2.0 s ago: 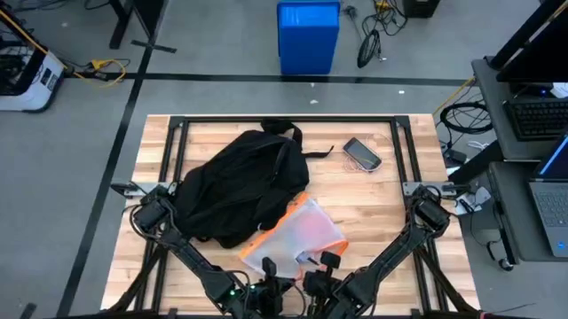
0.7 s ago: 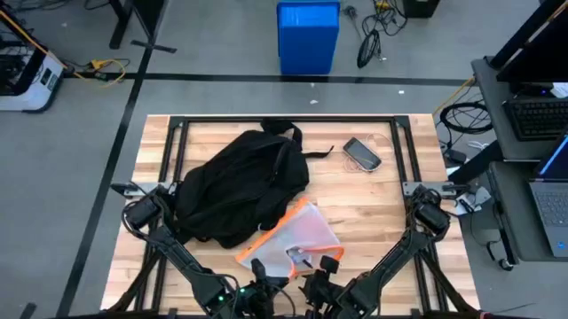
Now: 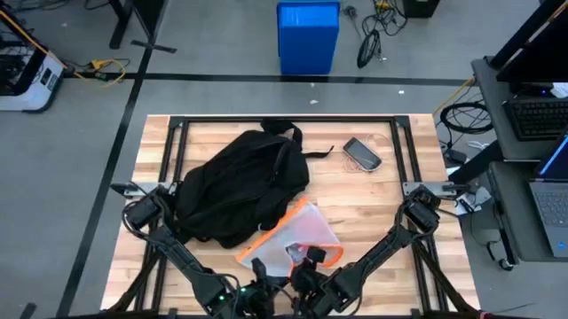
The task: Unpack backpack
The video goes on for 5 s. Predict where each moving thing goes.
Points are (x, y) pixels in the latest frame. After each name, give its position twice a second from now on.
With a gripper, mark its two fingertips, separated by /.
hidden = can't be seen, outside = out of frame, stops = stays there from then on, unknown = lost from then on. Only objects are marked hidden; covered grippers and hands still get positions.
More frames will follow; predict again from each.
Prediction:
translucent pouch with orange trim: (290, 242) (290, 242) (290, 242) (292, 248) (295, 252) (298, 253) (302, 254) (302, 259) (303, 261) (301, 260) (296, 257)
left gripper: (289, 277)/(289, 280) (287, 276)/(287, 279) (285, 276)/(285, 279) (278, 277)/(278, 280) (273, 277)/(273, 280) (272, 277)/(272, 279) (270, 276)/(270, 279) (264, 278)/(264, 281) (263, 277)/(263, 280) (272, 271)/(272, 274) (284, 262)/(284, 265)
right gripper: (291, 272)/(297, 262) (297, 276)/(301, 272) (307, 278)/(310, 275) (324, 271)/(327, 269) (339, 266)/(341, 264) (348, 265)/(350, 263) (358, 263)/(359, 261) (363, 268)/(364, 266) (365, 271)/(368, 268) (345, 281)/(349, 270) (311, 296)/(316, 274)

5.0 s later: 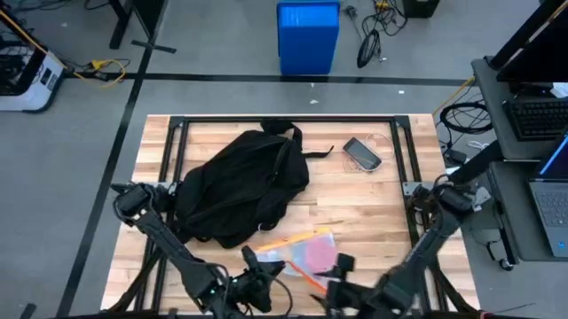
translucent pouch with orange trim: (296, 257) (304, 251) (314, 237) (306, 213) (317, 203) (325, 195) (323, 188) (306, 174) (304, 169) (319, 173) (322, 173)
left gripper: (284, 262)/(284, 265) (290, 257)/(290, 260) (272, 233)/(275, 240) (248, 178)/(257, 194) (261, 165)/(267, 181) (272, 153)/(274, 170) (270, 149)/(272, 164) (266, 149)/(267, 160) (264, 152)/(264, 164) (245, 163)/(246, 175) (259, 183)/(255, 195)
right gripper: (311, 296)/(316, 274) (299, 267)/(304, 252) (308, 249)/(311, 236) (326, 210)/(327, 203) (335, 201)/(335, 196) (342, 192)/(343, 188) (341, 184)/(342, 181) (321, 169)/(323, 165) (317, 162)/(319, 158) (325, 165)/(327, 161) (328, 165)/(330, 162)

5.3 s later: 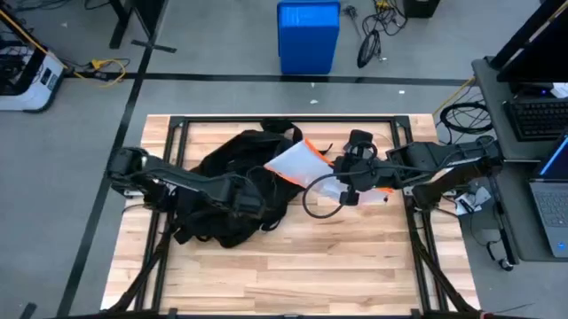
translucent pouch with orange trim: (323, 174) (318, 172) (302, 159) (297, 164) (286, 159) (284, 145) (277, 154) (265, 155) (263, 171) (256, 149) (250, 155)
black backpack: (241, 186) (243, 187) (252, 198) (258, 207) stops
left gripper: (268, 195)/(261, 207) (271, 203)/(268, 206) (284, 225)/(282, 228) (289, 234)/(288, 237) (273, 234)/(270, 238) (249, 230)/(245, 235) (244, 216)/(241, 220) (238, 208)/(235, 212) (236, 206)/(233, 211) (235, 204)/(233, 209) (225, 193)/(224, 197)
right gripper: (329, 166)/(331, 162) (331, 166)/(333, 162) (325, 152)/(328, 147) (317, 154)/(319, 150) (304, 148)/(306, 143) (296, 134)/(299, 130) (280, 141)/(284, 137) (267, 144)/(270, 139) (256, 159)/(258, 155) (254, 142)/(258, 138) (251, 149)/(254, 144)

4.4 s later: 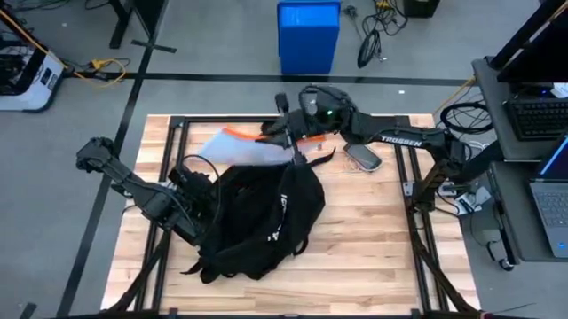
translucent pouch with orange trim: (257, 148) (251, 154) (250, 164) (250, 179) (245, 171) (253, 192) (262, 217) (275, 237) (277, 209) (279, 182) (278, 169)
left gripper: (237, 206)/(234, 211) (227, 196)/(226, 200) (218, 187)/(219, 191) (218, 191)/(219, 194) (218, 186)/(219, 189) (217, 189)/(217, 191) (217, 195)/(216, 198) (219, 190)/(217, 194) (227, 186)/(225, 190) (234, 181)/(233, 185) (238, 182)/(236, 186)
right gripper: (255, 141)/(258, 136) (252, 148)/(255, 142) (248, 157)/(251, 151) (240, 167)/(242, 161) (237, 158)/(240, 152) (241, 188)/(244, 183) (254, 226)/(257, 222) (280, 249)/(283, 246) (280, 210)/(283, 207) (280, 171)/(283, 167) (282, 159)/(284, 155)

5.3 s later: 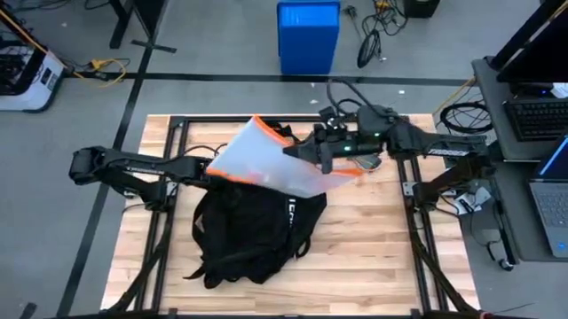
translucent pouch with orange trim: (278, 162) (275, 163) (272, 167) (293, 129) (293, 133) (293, 138) (285, 152) (263, 167) (247, 171) (251, 190) (267, 208)
black backpack: (257, 214) (253, 206) (249, 201) (249, 201) (250, 202) (250, 203) (253, 208) (258, 215) stops
left gripper: (240, 183)/(239, 187) (241, 166)/(240, 169) (240, 155)/(239, 159) (239, 159)/(238, 163) (248, 189)/(246, 192) (257, 218)/(255, 221) (262, 241)/(259, 243) (258, 248)/(256, 251) (250, 248)/(247, 251) (243, 247)/(240, 250) (241, 246)/(237, 249)
right gripper: (282, 152)/(284, 148) (279, 156)/(280, 152) (281, 155)/(283, 152) (308, 114)/(311, 111) (304, 120)/(307, 117) (300, 126)/(302, 122) (289, 139)/(290, 135) (263, 155)/(265, 151) (243, 163)/(245, 160) (244, 181)/(247, 178) (260, 205)/(262, 202)

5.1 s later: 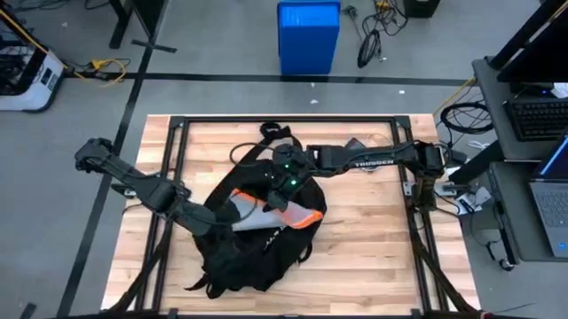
translucent pouch with orange trim: (271, 212) (273, 217) (273, 218) (279, 217) (277, 212) (276, 212) (272, 208) (271, 208) (270, 216) (269, 222) (269, 223)
black backpack: (261, 217) (260, 216) (260, 216) (260, 216) (260, 216) (260, 215) (257, 207) stops
left gripper: (240, 245)/(237, 249) (223, 222)/(217, 231) (229, 216)/(222, 228) (247, 208)/(242, 219) (254, 194)/(251, 202) (253, 183)/(251, 187) (256, 177)/(255, 180) stops
right gripper: (263, 210)/(265, 207) (278, 211)/(280, 208) (280, 211)/(283, 208) (290, 207)/(293, 204) (290, 201)/(293, 199) (284, 202)/(287, 200) (275, 199)/(279, 197) (268, 191)/(287, 199) (280, 187)/(303, 202) (294, 186)/(310, 208) (303, 201)/(313, 224)

